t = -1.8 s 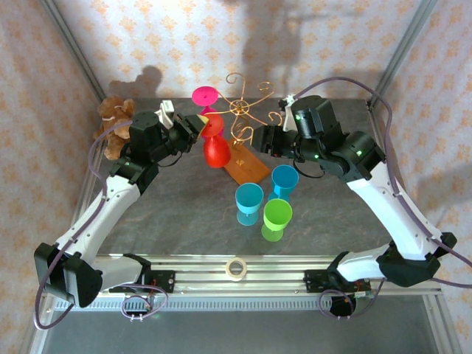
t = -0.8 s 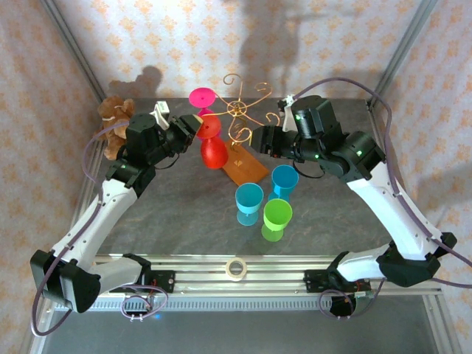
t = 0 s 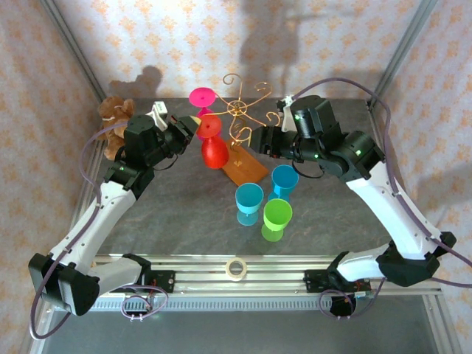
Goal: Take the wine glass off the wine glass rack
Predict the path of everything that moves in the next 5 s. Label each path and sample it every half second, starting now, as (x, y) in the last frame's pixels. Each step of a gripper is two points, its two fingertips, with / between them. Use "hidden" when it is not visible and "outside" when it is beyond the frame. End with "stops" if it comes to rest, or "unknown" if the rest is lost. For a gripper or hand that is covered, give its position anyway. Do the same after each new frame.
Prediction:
red wine glass: (213, 143) (210, 145) (206, 144) (204, 141) (207, 136) (206, 136) (200, 135) (200, 133) (205, 131) (210, 130) (215, 134)
robot's left gripper: (198, 121)/(198, 121) (195, 123)/(196, 121) (192, 120)/(192, 120) (192, 119)/(192, 119) (193, 112)/(193, 112) (188, 110)/(188, 110) (183, 111)/(183, 111) (187, 109)/(187, 109) (191, 105)/(191, 105) (196, 105)/(196, 105) (197, 107)/(197, 107)
robot's right gripper: (251, 139)/(264, 141) (248, 140)/(261, 142) (248, 140)/(260, 142) (245, 137)/(258, 139) (244, 137)/(256, 139) (243, 137)/(256, 139) (242, 137)/(255, 139) stops

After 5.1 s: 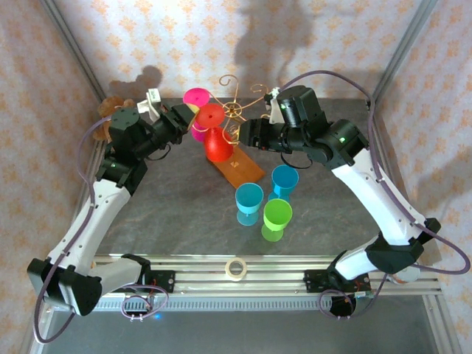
red wine glass: (215, 134) (209, 137) (195, 149) (176, 169) (164, 177) (161, 172) (157, 169) (153, 165) (144, 163) stops
robot's left gripper: (197, 108)/(197, 108) (192, 112)/(192, 112) (181, 124)/(181, 124) (170, 150)/(170, 150) (169, 157)/(169, 157) (174, 150)/(174, 151) (178, 150)/(178, 150) (174, 156)/(174, 156) (178, 165)/(178, 165) (179, 178)/(179, 178) (174, 182)/(174, 182)
robot's right gripper: (240, 134)/(253, 136) (239, 134)/(251, 136) (237, 134)/(249, 136) (242, 139)/(254, 141) (249, 146)/(260, 146) (260, 155)/(272, 154) (265, 152)/(277, 151) (266, 152)/(278, 152) (270, 151)/(282, 151) (264, 151)/(277, 151) (257, 158)/(270, 157)

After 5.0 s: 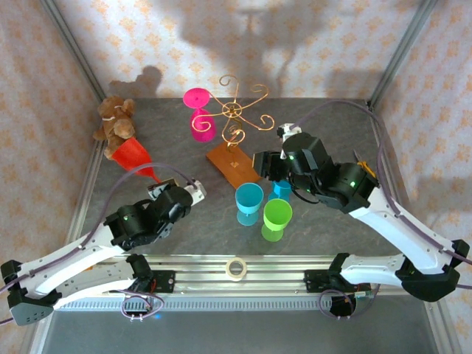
red wine glass: (140, 164) (142, 163) (147, 164) (153, 166) (158, 167) (164, 169) (165, 169) (167, 168) (167, 168) (172, 174) (178, 180)
robot's left gripper: (174, 182)/(174, 182) (175, 185)/(175, 185) (175, 190)/(175, 190) (177, 195)/(177, 195) (179, 197)/(179, 197) (182, 199)/(182, 199) stops
robot's right gripper: (257, 158)/(270, 157) (254, 165)/(267, 164) (245, 161)/(258, 159) (218, 146)/(230, 142) (183, 147)/(195, 140) (162, 161)/(174, 145) (152, 179)/(164, 154) (152, 176)/(161, 152) (158, 175)/(163, 160) (169, 179)/(171, 173) (178, 190)/(179, 189)

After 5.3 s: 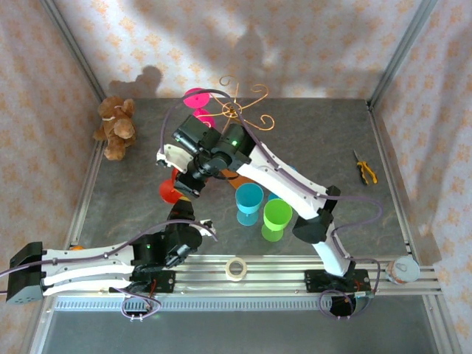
red wine glass: (179, 181) (182, 173) (184, 161) (203, 174) (211, 192) (216, 208) (218, 220) (217, 224) (215, 226) stops
robot's left gripper: (184, 198)/(183, 199) (180, 193)/(177, 202) (171, 193)/(169, 203) (159, 190)/(159, 199) (150, 180)/(156, 189) (140, 174)/(153, 181) (127, 171)/(148, 175) (127, 165)/(149, 168) (122, 166)/(144, 166) (118, 168)/(141, 168) (118, 168)/(141, 168)
robot's right gripper: (179, 189)/(179, 188) (180, 179)/(180, 177) (181, 165)/(182, 164) (202, 176)/(203, 175) (209, 192)/(210, 191) (217, 207)/(218, 206) (215, 222)/(216, 221) (213, 229)/(214, 228) (215, 237)/(216, 236) (212, 237)/(213, 236) (203, 235)/(211, 228)

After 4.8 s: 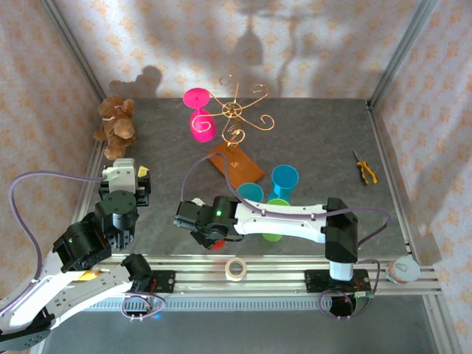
robot's left gripper: (119, 168)/(141, 168) (118, 169)/(140, 168) (120, 168)/(143, 168) (125, 160)/(152, 161) (149, 125)/(170, 119) (169, 102)/(181, 90) (178, 99)/(185, 88) (181, 97)/(187, 87) (185, 98)/(191, 90) (187, 97)/(191, 90) (190, 96)/(191, 93)
robot's right gripper: (206, 236)/(211, 231) (201, 232)/(210, 224) (202, 222)/(214, 212) (214, 197)/(230, 187) (241, 156)/(259, 152) (249, 142)/(267, 139) (247, 139)/(264, 136) stops

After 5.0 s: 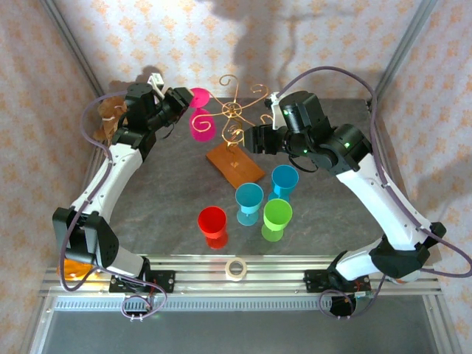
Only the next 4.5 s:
pink wine glass: (200, 115) (198, 114) (200, 115) (197, 114) (194, 113) (194, 111) (197, 109) (199, 109) (198, 107) (202, 103)
robot's left gripper: (190, 95)/(191, 93) (190, 93)/(190, 92) (189, 95)/(191, 91) (188, 94)/(190, 91) (188, 91)/(189, 90) (188, 89)/(188, 89) (189, 84)/(189, 84) (190, 85)/(190, 85) (189, 82)/(189, 82) (194, 79)/(194, 79)

